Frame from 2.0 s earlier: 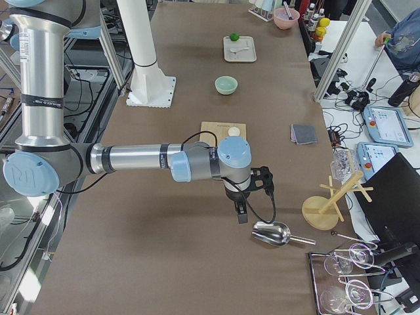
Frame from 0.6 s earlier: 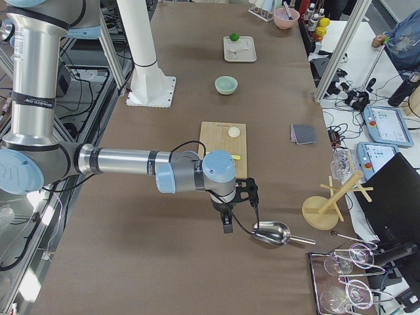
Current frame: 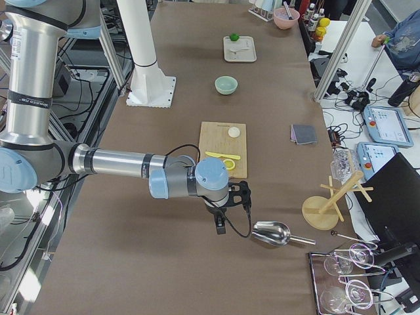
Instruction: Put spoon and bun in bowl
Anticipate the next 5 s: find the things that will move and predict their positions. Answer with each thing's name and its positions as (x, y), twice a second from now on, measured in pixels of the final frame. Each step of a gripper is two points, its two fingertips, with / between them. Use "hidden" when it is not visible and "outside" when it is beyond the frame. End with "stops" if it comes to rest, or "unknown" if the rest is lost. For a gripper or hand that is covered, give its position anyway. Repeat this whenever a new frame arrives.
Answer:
white spoon: (239, 50) (239, 50) (239, 50) (239, 50) (239, 50) (239, 50) (239, 50) (239, 50) (239, 50) (238, 53) (233, 67)
robot's left gripper: outside outside outside (242, 9)/(242, 12) (244, 30)/(245, 35) (241, 41)/(242, 46) (242, 45)/(243, 50) (242, 48)/(243, 49) (245, 48)/(245, 49) (246, 56)/(247, 57) (240, 69)/(240, 70)
robot's right gripper: (219, 204)/(222, 228) (213, 206)/(217, 229) (216, 197)/(219, 220) (222, 174)/(224, 196) (231, 150)/(232, 170) (234, 139)/(234, 157) (233, 136)/(235, 153) (233, 135)/(234, 153) (233, 135)/(234, 152) (236, 128)/(237, 145) (233, 121)/(233, 135)

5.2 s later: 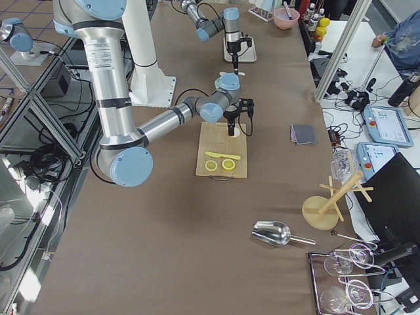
white spoon: (231, 74) hidden hidden hidden (232, 84) stops
round white bun: (234, 132) (234, 132) (234, 132) (234, 132) (233, 125) (232, 105) (232, 86) (229, 86) (226, 87) stops
robot's left gripper: (236, 74)/(236, 75) (235, 79)/(235, 80) (235, 76)/(236, 80) (236, 73)/(236, 78) (238, 67)/(238, 72) (242, 47)/(241, 51) (243, 36)/(241, 40) (244, 34)/(241, 39) (243, 33)/(241, 38) (242, 31)/(240, 37) (244, 18)/(242, 24)
robot's right gripper: (231, 121)/(232, 135) (233, 123)/(233, 137) (234, 125)/(234, 137) (233, 130)/(234, 135) (234, 128)/(234, 129) (237, 107)/(236, 109) (231, 83)/(231, 84) (227, 76)/(227, 77) (228, 76)/(226, 81) (230, 83)/(227, 95) (236, 118)/(237, 132)

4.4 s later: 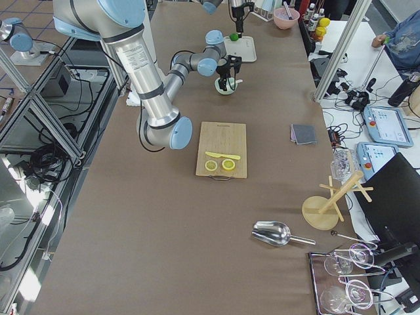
robot's left gripper: (242, 32)/(240, 37) (244, 23)/(242, 28) (244, 1)/(241, 5) outside outside outside outside outside outside stops
robot's right gripper: (229, 79)/(226, 91) (235, 108)/(234, 123) (237, 154)/(241, 172) (233, 195)/(238, 218) (231, 204)/(237, 228) (231, 204)/(236, 228) (230, 204)/(235, 228) (231, 203)/(236, 227) (232, 201)/(238, 225) (234, 198)/(240, 222) (236, 196)/(242, 219)

